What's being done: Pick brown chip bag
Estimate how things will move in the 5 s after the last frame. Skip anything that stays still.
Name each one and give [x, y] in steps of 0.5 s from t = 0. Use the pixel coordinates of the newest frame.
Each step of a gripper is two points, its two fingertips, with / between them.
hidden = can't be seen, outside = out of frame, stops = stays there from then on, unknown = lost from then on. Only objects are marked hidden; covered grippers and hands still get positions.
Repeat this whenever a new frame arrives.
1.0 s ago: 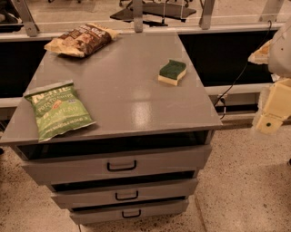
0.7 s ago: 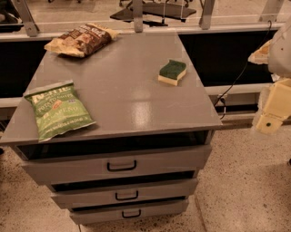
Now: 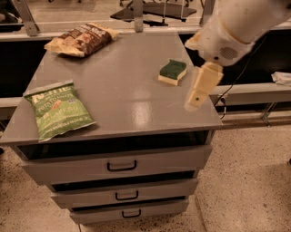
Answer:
robot gripper: [191, 110]/[188, 103] [153, 88]/[151, 82] [131, 71]/[130, 65] [114, 63]/[113, 57] [99, 57]/[99, 52] [86, 53]/[85, 47] [74, 47]/[73, 42] [70, 50]/[69, 44] [65, 51]/[64, 45] [61, 58]/[60, 50] [60, 61]/[59, 52]

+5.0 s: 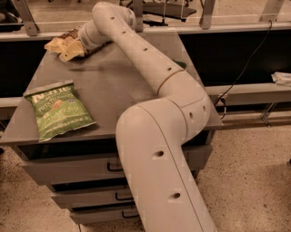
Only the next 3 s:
brown chip bag: [81, 40] [81, 40] [83, 38] [88, 37] [95, 34] [103, 29] [111, 24]
robot gripper: [60, 61]/[59, 52] [66, 58]/[63, 48] [70, 52]/[69, 46] [76, 48]/[75, 43] [86, 38]/[85, 34] [98, 25]/[97, 20] [110, 12]/[110, 7]

